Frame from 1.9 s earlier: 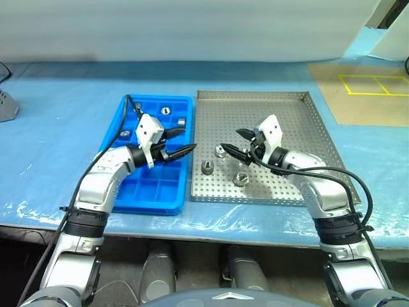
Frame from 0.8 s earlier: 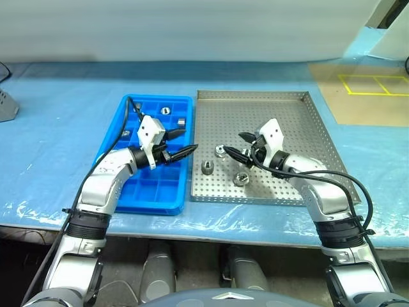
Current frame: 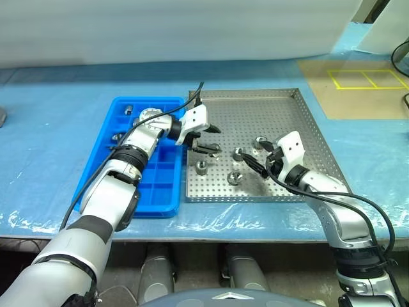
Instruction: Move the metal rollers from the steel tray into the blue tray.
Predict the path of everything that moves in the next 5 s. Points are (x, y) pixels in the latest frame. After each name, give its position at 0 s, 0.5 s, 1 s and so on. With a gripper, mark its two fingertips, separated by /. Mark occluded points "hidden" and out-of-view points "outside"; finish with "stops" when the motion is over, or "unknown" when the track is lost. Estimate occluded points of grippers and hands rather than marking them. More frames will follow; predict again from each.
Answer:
metal roller: (201, 168) (201, 168) (197, 168) (191, 168) (188, 169) (195, 160) (175, 152) (133, 155) (109, 162) (110, 165) hidden
metal roller: (214, 150) (214, 150) (209, 150) hidden hidden (204, 150) (205, 150) hidden hidden hidden hidden
metal roller: (235, 178) (235, 178) (230, 177) (225, 176) (221, 174) (224, 176) (231, 178) (240, 180) (246, 180) stops
metal roller: (238, 153) (238, 153) (233, 153) (227, 152) (223, 151) (227, 152) (231, 153) hidden hidden hidden hidden
metal roller: (260, 142) (260, 142) (254, 141) (247, 140) (243, 139) (247, 139) (256, 141) (270, 145) (277, 147) stops
left gripper: (221, 132)/(222, 151) (204, 157)/(196, 176) (202, 161)/(194, 176) (196, 165)/(191, 180) (192, 167)/(189, 181) (204, 158)/(201, 172) (186, 146)/(185, 160) (139, 147)/(145, 158) (112, 153)/(123, 163) (111, 155)/(123, 166) (123, 137)/(137, 152)
right gripper: (258, 141)/(240, 153) (259, 146)/(240, 158) (254, 150)/(236, 161) (253, 150)/(234, 160) (253, 150)/(234, 159) (249, 145)/(230, 156) (232, 138)/(216, 152) (208, 136)/(196, 154) (188, 135)/(179, 154) (181, 136)/(173, 156) (188, 135)/(180, 153)

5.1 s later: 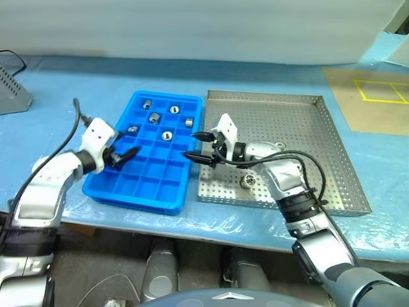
metal roller: hidden (220, 151) (212, 150) (206, 147) (187, 138) (168, 130) (152, 132) (147, 140) (142, 148) (131, 154) (120, 157)
metal roller: (248, 181) (241, 179) (233, 177) (232, 177) (233, 177) (235, 177) (240, 179) (245, 180) (249, 181) (239, 178) (230, 176)
metal roller: hidden (244, 156) (237, 154) (235, 153) hidden hidden hidden hidden (254, 159) (243, 155) (234, 153)
metal roller: (297, 169) hidden hidden hidden hidden hidden hidden hidden hidden hidden (274, 158)
metal roller: (280, 148) hidden (259, 141) (258, 140) hidden hidden hidden hidden hidden hidden (253, 139)
left gripper: (125, 132)/(140, 148) (188, 121)/(199, 138) (214, 136)/(220, 152) (211, 143)/(216, 159) (193, 133)/(197, 146) (175, 123)/(178, 134) (154, 122)/(163, 133) (146, 125)/(159, 138) (145, 126)/(160, 141) (196, 130)/(204, 149) (226, 156)/(228, 177)
right gripper: (190, 134)/(181, 153) (234, 127)/(219, 141) (248, 129)/(231, 141) (249, 128)/(231, 139) (235, 125)/(218, 138) (220, 123)/(205, 138) (207, 121)/(194, 138) (205, 121)/(193, 139) (206, 121)/(194, 139) (237, 121)/(221, 135) (263, 128)/(243, 139)

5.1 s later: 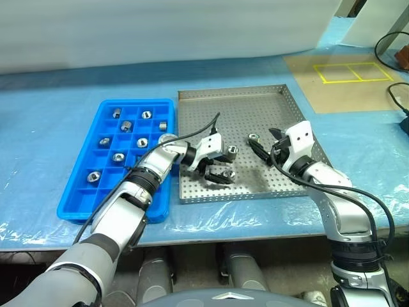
metal roller: (94, 177) (91, 178) hidden hidden hidden (126, 158) (126, 157) hidden hidden hidden hidden
metal roller: (118, 157) (115, 159) hidden hidden (141, 147) (149, 144) (148, 144) hidden hidden hidden hidden
metal roller: (228, 175) (227, 173) (207, 162) (173, 151) (139, 164) (124, 178) (131, 184) (125, 187) hidden (120, 190) (118, 191)
metal roller: (232, 152) (230, 151) (231, 151) (233, 152) hidden hidden hidden (247, 154) (240, 151) (239, 149) (236, 141)
metal roller: (274, 158) (271, 157) hidden hidden (297, 169) (305, 174) (304, 173) hidden hidden hidden hidden
metal roller: (253, 139) (250, 139) hidden hidden hidden (287, 151) (286, 151) hidden hidden (261, 142) hidden
left gripper: (233, 161)/(233, 182) (233, 168)/(234, 185) (213, 158)/(217, 171) (178, 146)/(186, 157) (139, 156)/(153, 167) (121, 167)/(139, 177) (142, 148)/(158, 164) (184, 125)/(196, 144) (201, 138)/(210, 157) (196, 137)/(206, 156) (188, 134)/(198, 153)
right gripper: (268, 129)/(248, 140) (269, 129)/(248, 140) (254, 127)/(235, 139) (224, 124)/(210, 140) (181, 133)/(175, 154) (175, 136)/(170, 158) (192, 129)/(185, 148) (235, 122)/(220, 136) (247, 136)/(231, 147) (244, 143)/(230, 152) (241, 137)/(228, 144)

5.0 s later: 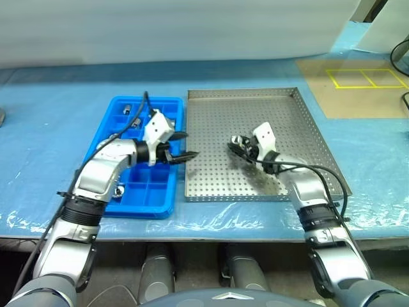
metal roller: hidden hidden (122, 159) (114, 164) (105, 169) (98, 173) hidden hidden hidden hidden (130, 156)
metal roller: hidden (139, 147) (144, 145) hidden hidden hidden hidden hidden hidden (138, 148) (154, 143)
metal roller: (118, 191) (130, 185) (134, 182) hidden hidden hidden hidden hidden (117, 195) (126, 189) (141, 180)
metal roller: (236, 141) (186, 130) (183, 147) (176, 151) (168, 154) hidden hidden hidden hidden (176, 152) (190, 150)
metal roller: hidden (294, 168) (299, 171) (291, 167) (283, 162) (276, 158) (274, 157) (271, 156) (239, 149) (191, 155) (180, 175)
metal roller: hidden (276, 146) (282, 149) (274, 146) (264, 143) (257, 141) (257, 140) (257, 140) (261, 141) (274, 146) (291, 152)
left gripper: (188, 134)/(198, 153) (142, 137)/(157, 153) (137, 146)/(153, 162) (165, 143)/(178, 160) (199, 138)/(209, 157) (214, 137)/(222, 156) (209, 137)/(218, 155) (204, 136)/(214, 155) (177, 141)/(188, 160) (144, 160)/(157, 179) (136, 172)/(152, 189)
right gripper: (241, 137)/(228, 144) (189, 125)/(179, 136) (181, 135)/(174, 150) (211, 138)/(201, 151) (250, 142)/(236, 153) (280, 151)/(264, 159) (277, 151)/(261, 159) (275, 151)/(259, 159) (241, 144)/(229, 154) (189, 149)/(184, 165) (178, 165)/(174, 182)

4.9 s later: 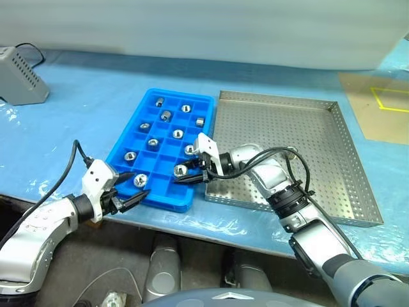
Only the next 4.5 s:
metal roller: (153, 143) (155, 142) hidden hidden hidden hidden (137, 148) (155, 142) stops
metal roller: (141, 180) (142, 180) (130, 185) (121, 191) (118, 193) (116, 194) (127, 187) (142, 179) stops
metal roller: (190, 150) (191, 150) (180, 151) (170, 153) (167, 153) (165, 153) (176, 152) hidden hidden (189, 150)
metal roller: (180, 171) (180, 192) (169, 190) (161, 193) (157, 193) (155, 193) (164, 190) (178, 186) stops
metal roller: (291, 152) (293, 153) hidden hidden (263, 139) (248, 136) (178, 137) (158, 156) (168, 163) (166, 166)
left gripper: (135, 173)/(150, 191) (142, 166)/(157, 183) (174, 148)/(183, 166) (185, 143)/(194, 160) (188, 143)/(197, 161) (175, 141)/(184, 159) (139, 139)/(153, 155) (120, 153)/(137, 168) (131, 145)/(149, 159) (150, 135)/(163, 151)
right gripper: (179, 164)/(174, 181) (174, 168)/(174, 185) (225, 121)/(215, 132) (252, 126)/(240, 134) (259, 136)/(248, 141) (247, 131)/(235, 137) (174, 131)/(166, 145) (149, 149)/(146, 165) (163, 141)/(158, 159) (189, 121)/(180, 136)

